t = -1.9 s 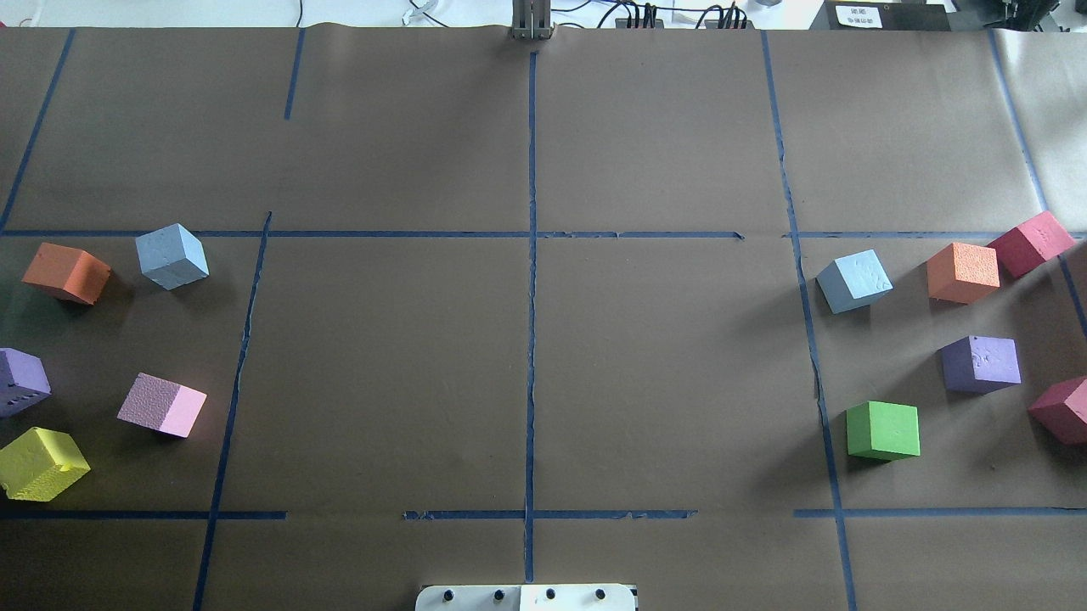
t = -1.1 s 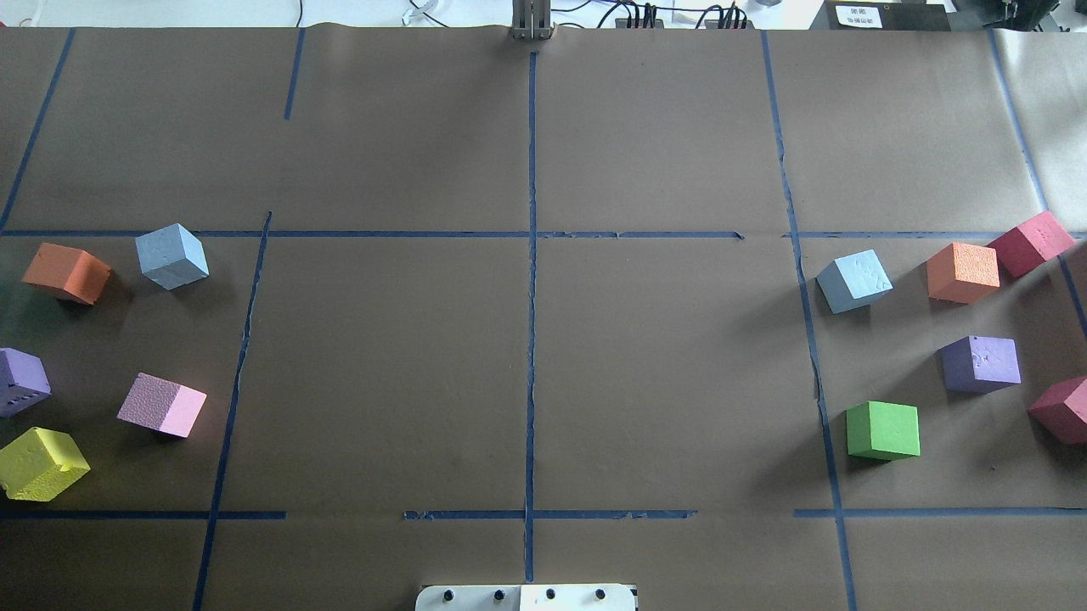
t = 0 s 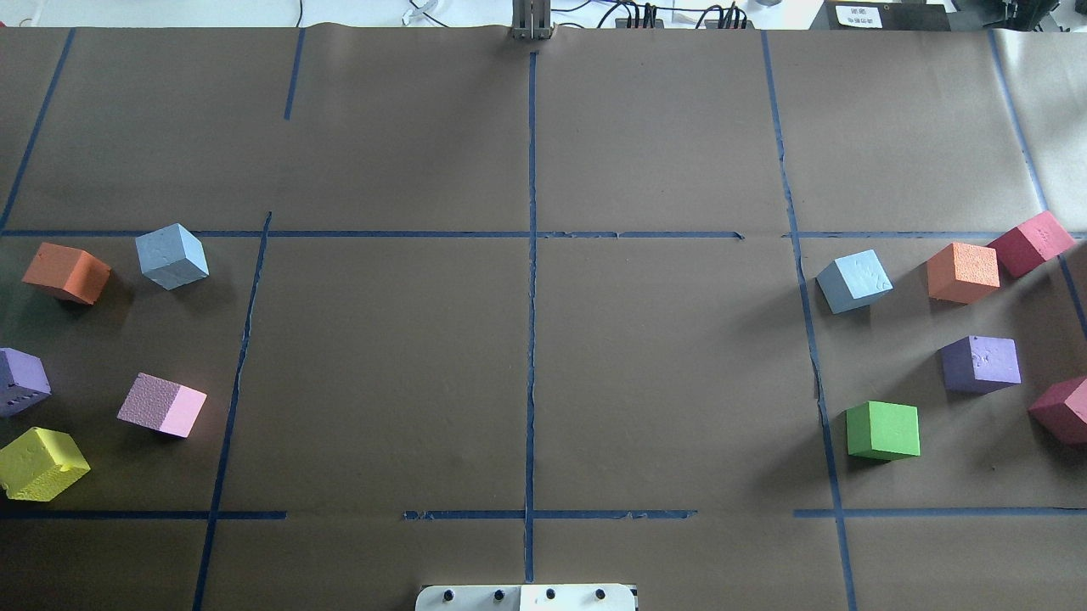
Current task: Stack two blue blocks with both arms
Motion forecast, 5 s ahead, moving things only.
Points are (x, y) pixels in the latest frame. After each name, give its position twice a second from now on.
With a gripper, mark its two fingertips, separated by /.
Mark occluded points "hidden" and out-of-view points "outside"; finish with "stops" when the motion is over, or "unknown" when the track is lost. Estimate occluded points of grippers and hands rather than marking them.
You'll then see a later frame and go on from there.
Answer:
light blue block: (854, 282) (854, 282) (854, 282) (854, 282) (854, 282) (854, 282) (854, 282) (854, 282) (854, 280) (853, 274) (831, 247)
robot's right gripper: outside outside outside (1047, 164)/outside (885, 190)/(950, 189) (845, 240)/(905, 229) (847, 266)/(903, 250) (836, 283)/(892, 267) (832, 294)/(886, 277) (835, 286)/(870, 275) (807, 251)/(842, 244)

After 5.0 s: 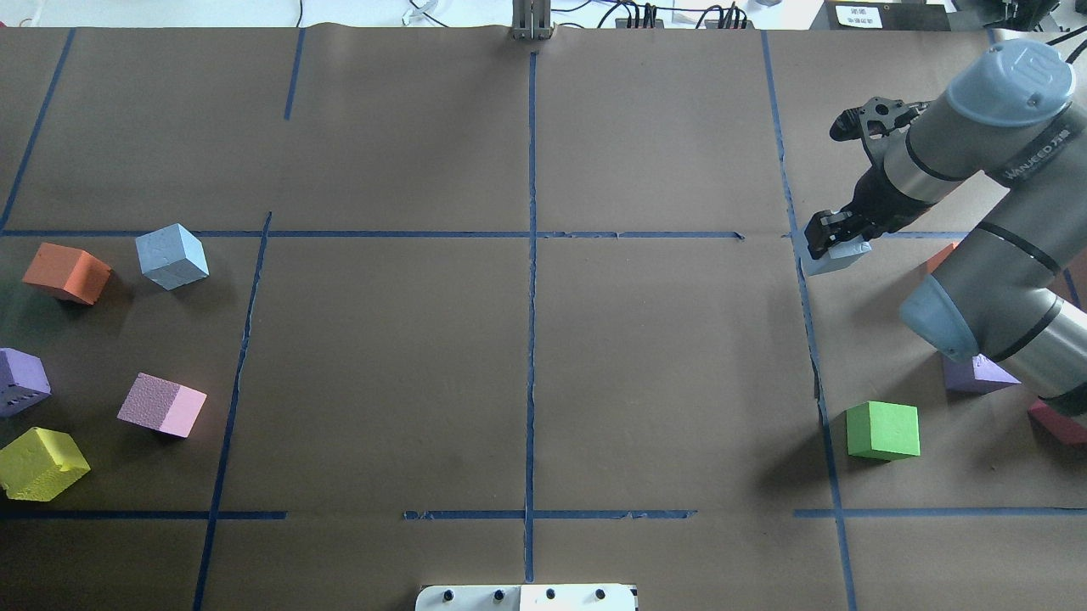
light blue block: (834, 246) (707, 269) (633, 286) (565, 302) (527, 313) stops
robot's left gripper: outside outside outside outside outside outside outside outside outside outside/(40, 212) (66, 226)/(141, 213)
robot's right gripper: (809, 252)/(844, 244) (685, 268)/(723, 266) (547, 302)/(586, 301) (503, 315)/(541, 314) (510, 318)/(547, 317) (509, 320)/(559, 318) (496, 310)/(559, 308) (508, 280)/(577, 281) (599, 244)/(673, 244) (718, 189)/(792, 182) (828, 155)/(900, 144)

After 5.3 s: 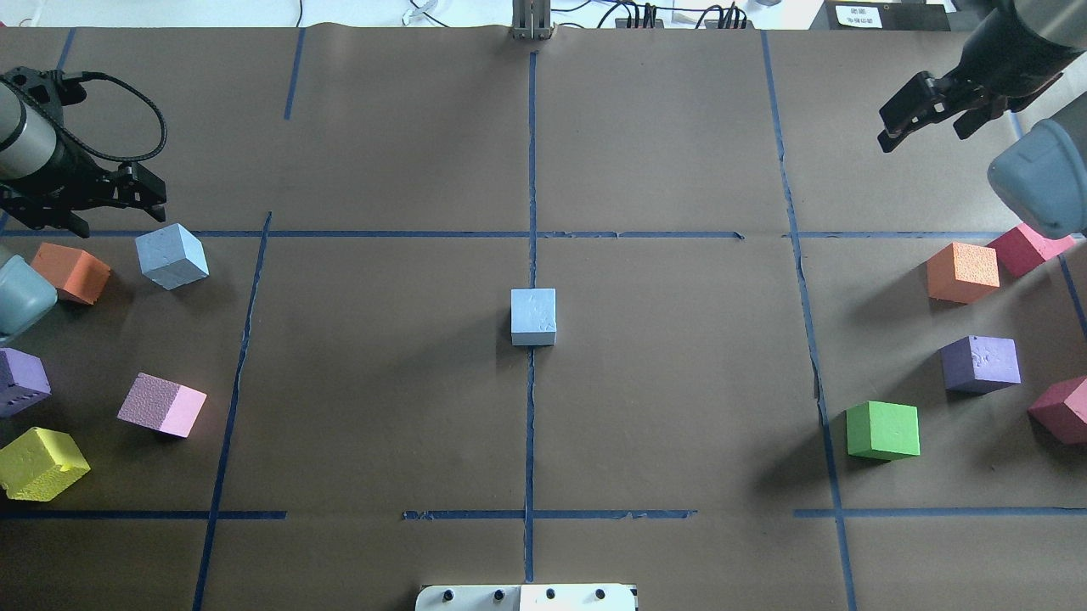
light blue block: (172, 256) (172, 256) (172, 256) (174, 256) (217, 250) (279, 244) (437, 241) (521, 260) (536, 286) (535, 294) (533, 299)
robot's left gripper: (91, 232)/(162, 218) (123, 250)/(189, 235) (135, 257)/(198, 243) (148, 254)/(203, 242) (152, 250)/(193, 241) (263, 236)/(307, 230) (422, 231)/(465, 228) (500, 254)/(542, 253) (514, 279)/(555, 278) (512, 288)/(552, 288) (511, 290)/(552, 290)
robot's right gripper: (885, 146)/(956, 133) (930, 143)/(1000, 129) (934, 144)/(1005, 130) (939, 143)/(1010, 129) (965, 150)/(1038, 139) (1011, 158)/outside (1083, 170)/outside outside outside stops

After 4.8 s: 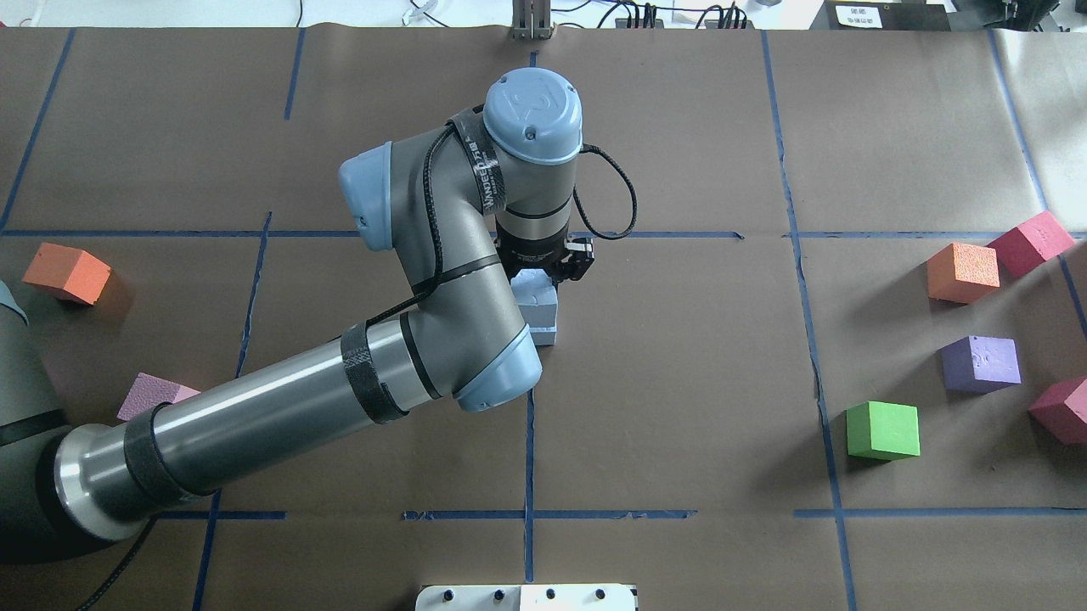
robot's left gripper: (512, 290)/(551, 290) (499, 286)/(566, 286) (495, 276)/(563, 274) (399, 255)/(472, 255) (217, 230)/(292, 239) outside/(36, 220) outside outside outside outside outside

